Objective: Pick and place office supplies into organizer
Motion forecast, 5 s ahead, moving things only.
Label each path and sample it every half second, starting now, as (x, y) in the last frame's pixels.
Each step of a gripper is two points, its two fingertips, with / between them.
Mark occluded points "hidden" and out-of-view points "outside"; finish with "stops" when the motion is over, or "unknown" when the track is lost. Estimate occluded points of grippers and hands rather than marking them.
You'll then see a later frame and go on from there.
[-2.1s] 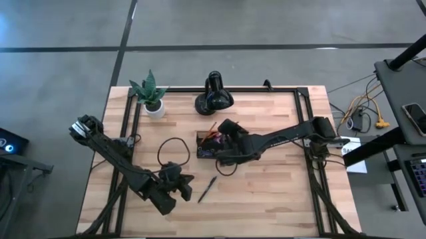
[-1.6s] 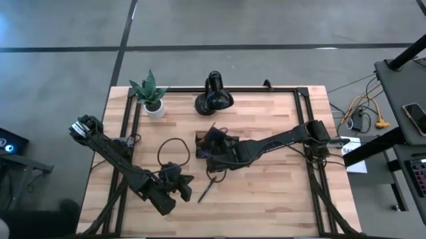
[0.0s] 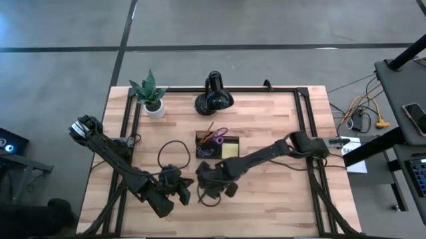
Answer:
black pen: (207, 189) (211, 191) (211, 191) (211, 191) hidden (220, 140) (221, 129) (220, 129) (218, 131) (213, 135) hidden
robot's right gripper: (214, 184)/(209, 181) (216, 180)/(211, 176) (223, 185)/(218, 180) (220, 187)/(216, 183) (221, 183)/(220, 182) (222, 154)/(222, 153) (227, 119)/(226, 118) (227, 123)/(227, 122) (225, 124)/(224, 123) (220, 127)/(218, 125) (216, 121)/(214, 119)

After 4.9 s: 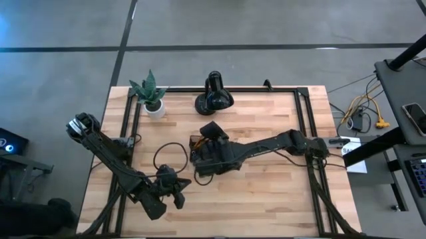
robot's left gripper: (190, 181)/(190, 181) (191, 179)/(191, 179) (191, 161)/(191, 161) (200, 124)/(200, 124) (177, 127)/(177, 127) (173, 131)/(173, 131) (166, 139)/(166, 139) (164, 150)/(164, 150) stops
robot's right gripper: (216, 123)/(214, 121) (225, 136)/(227, 132) (247, 133)/(249, 129) (264, 134)/(266, 131) (288, 118)/(289, 116) (301, 113)/(303, 111) (304, 113)/(304, 111) (302, 120)/(302, 117) (292, 128)/(291, 125) (280, 137)/(280, 134) (271, 137)/(272, 135)

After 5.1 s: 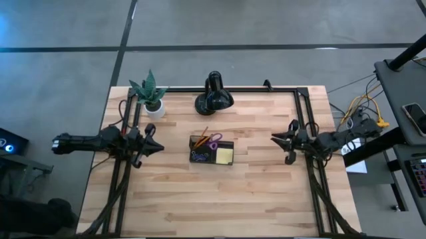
robot's left gripper: (164, 148)/(164, 148) (164, 147)/(164, 147) (165, 147)/(165, 147) (167, 148)/(167, 148) (168, 149)/(168, 149) (168, 149)/(168, 149) (167, 145)/(167, 145) (166, 133)/(166, 133) stops
robot's right gripper: (271, 138)/(271, 135) (271, 129)/(272, 126) (276, 114)/(278, 112) (276, 115)/(277, 113) (270, 142)/(269, 139) stops

